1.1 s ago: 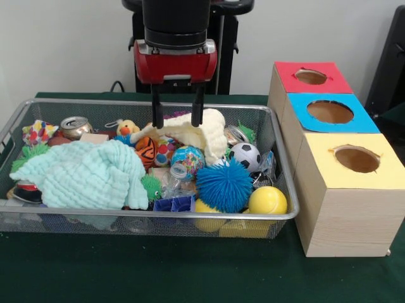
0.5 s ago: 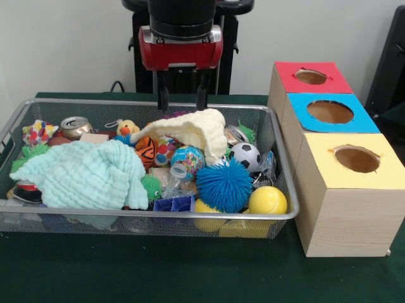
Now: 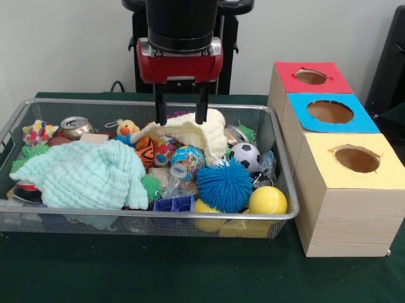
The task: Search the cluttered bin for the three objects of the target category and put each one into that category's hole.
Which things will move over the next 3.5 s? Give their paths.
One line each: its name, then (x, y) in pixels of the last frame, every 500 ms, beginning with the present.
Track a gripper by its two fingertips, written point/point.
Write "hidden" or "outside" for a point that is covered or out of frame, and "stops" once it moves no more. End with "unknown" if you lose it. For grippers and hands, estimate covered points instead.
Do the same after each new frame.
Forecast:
robot gripper: (161, 124)/(200, 123) (154, 155)/(191, 153) (153, 179)/(188, 178) (151, 186)/(186, 185) (147, 187)/(181, 186) (149, 182)/(183, 181) (156, 173)/(189, 173) (160, 172)/(193, 171)

